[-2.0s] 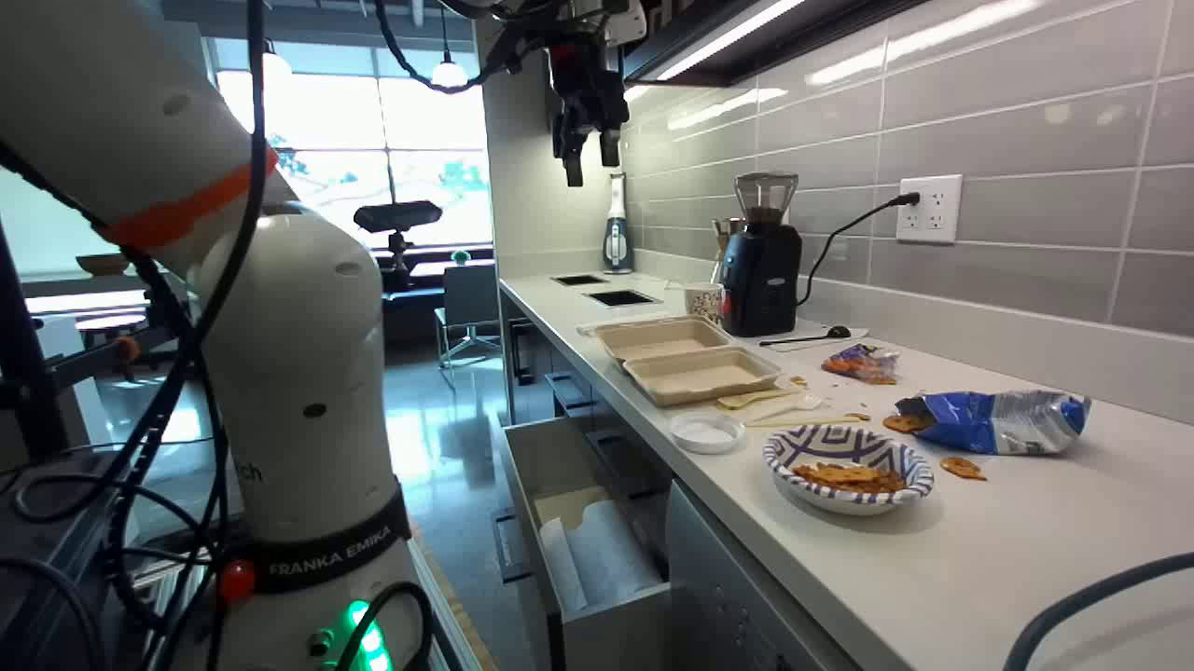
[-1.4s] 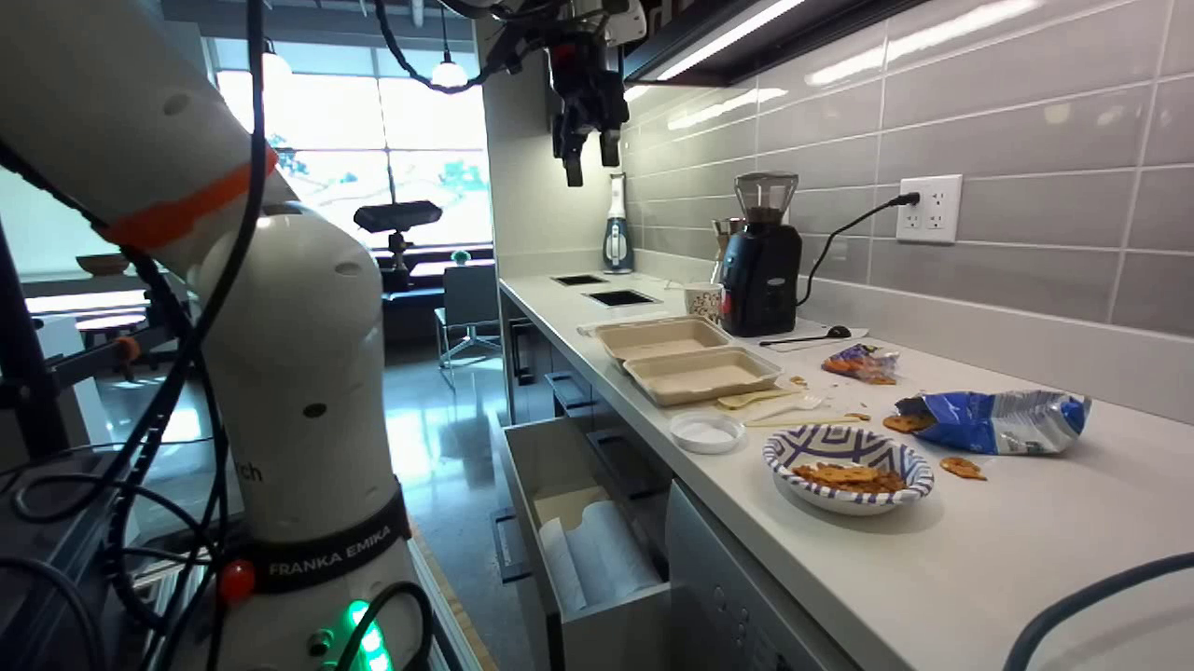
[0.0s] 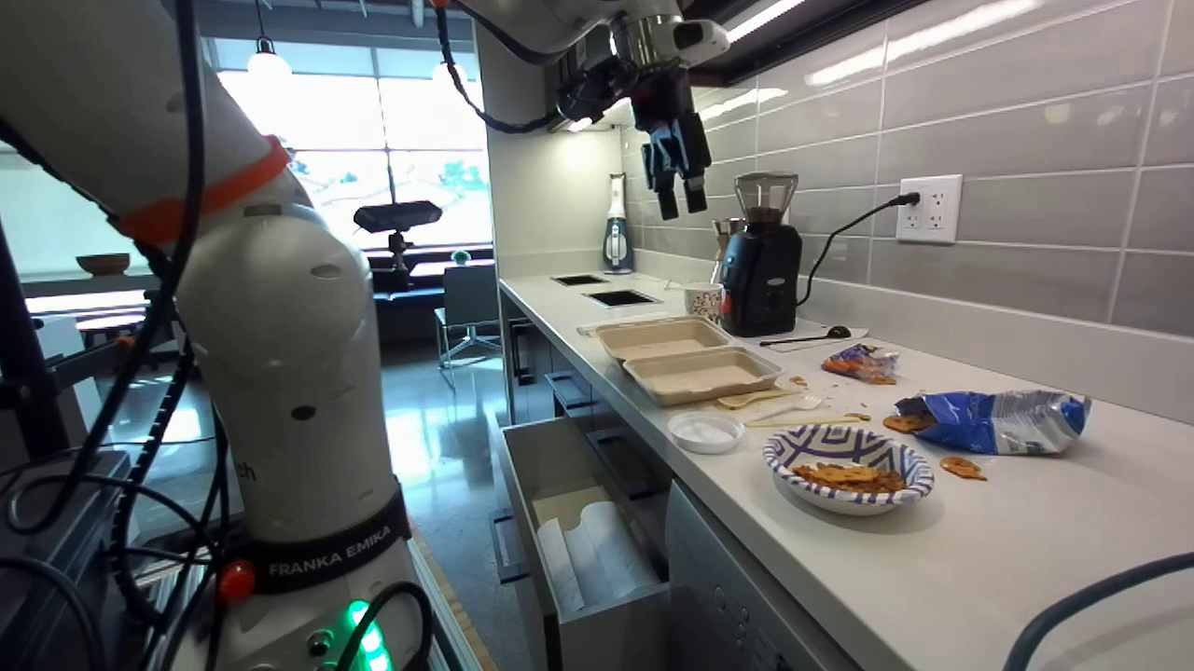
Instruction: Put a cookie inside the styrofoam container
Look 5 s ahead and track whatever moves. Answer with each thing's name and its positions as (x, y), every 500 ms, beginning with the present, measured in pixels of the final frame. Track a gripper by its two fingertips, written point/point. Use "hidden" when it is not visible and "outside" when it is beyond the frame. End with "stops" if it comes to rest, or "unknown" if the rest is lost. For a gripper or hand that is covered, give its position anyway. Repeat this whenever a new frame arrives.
gripper: (700, 211)/(673, 219) (727, 245)/(704, 248) (737, 257)/(716, 258) (799, 320)/(780, 308) (843, 378)/(821, 355) (840, 417)/(814, 391) (839, 422)/(812, 396) (841, 430)/(809, 408) (854, 446)/(816, 427) (847, 460)/(810, 442) (853, 459)/(816, 440)

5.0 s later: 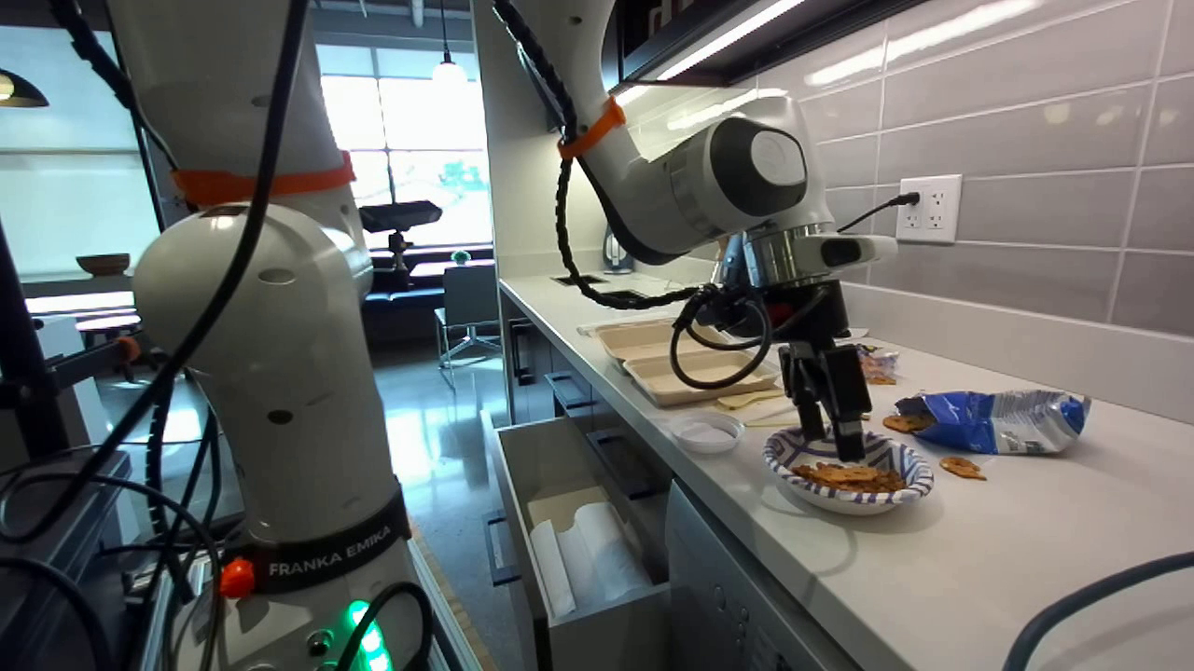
gripper: (853, 459)/(816, 440) (875, 464)/(835, 446) (881, 475)/(842, 457) (878, 481)/(841, 463) (875, 482)/(840, 465) (872, 481)/(840, 466) (875, 480)/(846, 467) (876, 482)/(849, 468) (871, 484)/(849, 469) stops

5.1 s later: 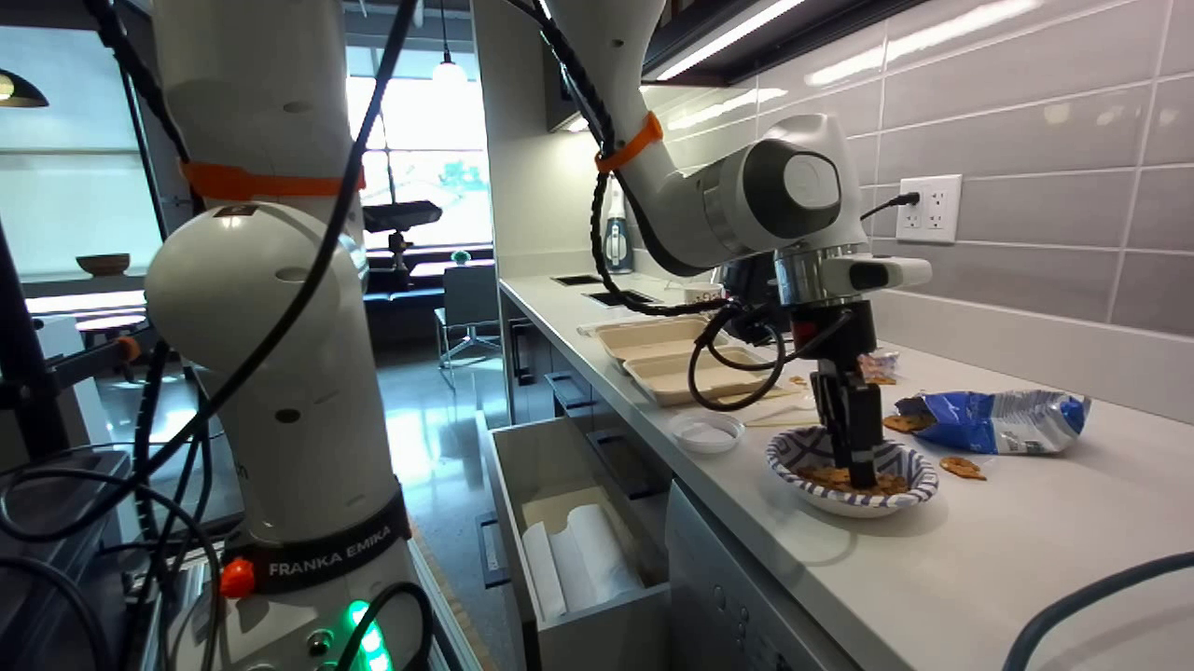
small orange-brown cookie: (836, 475) (836, 475) (838, 473) (841, 465) (842, 452) (836, 437) (825, 420) (811, 404) (796, 388) (775, 374) (750, 364)
gripper: (864, 484)/(848, 471) (865, 484)/(849, 471) (867, 481)/(852, 467) (871, 472)/(856, 459) (873, 459)/(857, 447) (866, 441)/(851, 431) (854, 425)/(839, 416) (838, 406)/(824, 399) (824, 389)/(809, 383) (800, 374)/(785, 370) (775, 364)/(759, 361)

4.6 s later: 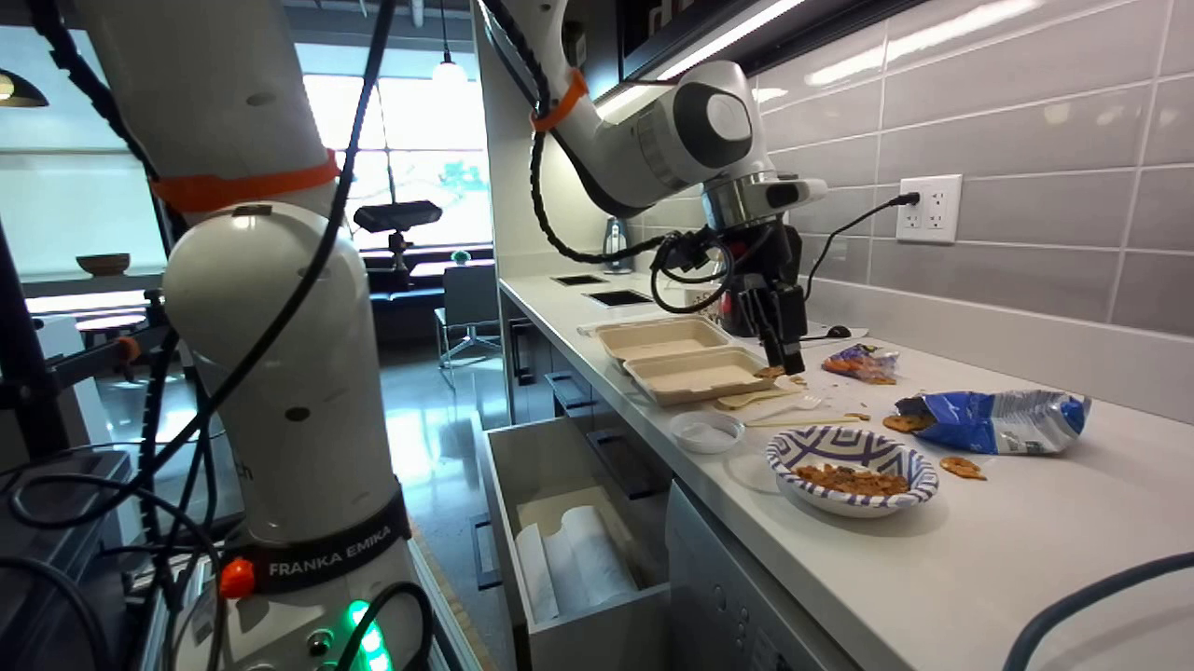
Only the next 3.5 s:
small orange-brown cookie: (770, 371) (744, 362) (722, 356) (699, 351) (688, 370) (679, 390) stops
gripper: (796, 372)/(780, 368) (768, 363)/(753, 359) (742, 355)/(726, 353) (718, 350)/(702, 348) (703, 342)/(684, 341) (695, 343)/(676, 341) (704, 336)/(669, 332) (730, 317)/(695, 314)

